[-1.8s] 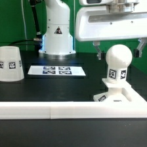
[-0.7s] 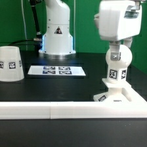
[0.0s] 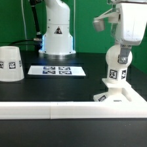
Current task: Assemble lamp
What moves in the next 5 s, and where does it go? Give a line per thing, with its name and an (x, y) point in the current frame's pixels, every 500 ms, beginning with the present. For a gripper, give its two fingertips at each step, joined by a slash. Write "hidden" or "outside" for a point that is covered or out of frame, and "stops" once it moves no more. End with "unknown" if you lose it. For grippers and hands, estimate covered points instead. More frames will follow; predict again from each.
gripper: (123, 63)/(118, 58) (118, 62)/(117, 58) (113, 62)/(125, 59) (110, 61)/(129, 59) (106, 61)/(131, 60) (105, 61)/(131, 61) (108, 61)/(129, 62) (111, 60)/(128, 63) (105, 60)/(134, 61) (103, 61)/(134, 60) (108, 62)/(132, 60)

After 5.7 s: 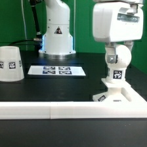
white lamp bulb: (118, 63) (118, 63) (118, 63) (116, 63) (115, 63) (111, 61) stops
white lamp base: (113, 95) (113, 95) (113, 95) (112, 95) (111, 94) (107, 93) stops
gripper: (115, 62)/(125, 59) (124, 65)/(121, 61) (123, 64)/(121, 61) (118, 64)/(124, 61) (116, 64)/(124, 62) (100, 52)/(109, 51) (83, 49)/(94, 48) (61, 46)/(76, 47) (61, 45)/(76, 46) (37, 42)/(55, 44) (31, 42)/(51, 43)

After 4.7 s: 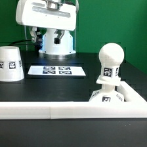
white lamp shade: (10, 64) (10, 64) (10, 64) (10, 64) (10, 64) (10, 64) (12, 64) (13, 63) (25, 59) (45, 53) (58, 43)
gripper: (37, 43)/(55, 44) (23, 42)/(44, 42) (21, 42)/(42, 42) (9, 43)/(30, 42) (10, 47)/(30, 46) (11, 52)/(31, 51) (16, 52)/(27, 51) (21, 52)/(22, 52) (28, 51)/(30, 51) (58, 39)/(59, 39) (75, 26)/(77, 26)

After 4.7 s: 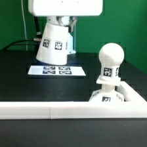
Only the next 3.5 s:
white lamp base: (107, 93) (107, 93) (107, 93) (107, 93) (107, 93) (107, 93) (107, 93) (103, 91)
white lamp shade: (54, 44) (61, 41) (74, 36) (88, 17) (102, 22) (116, 34) (113, 54) (107, 59)
gripper: (67, 31)/(68, 31) (75, 28)/(77, 28) (83, 25)/(84, 25) (100, 3)/(102, 3) outside (130, 16)/(132, 16) (126, 39)/(128, 39) (120, 41)/(122, 41)

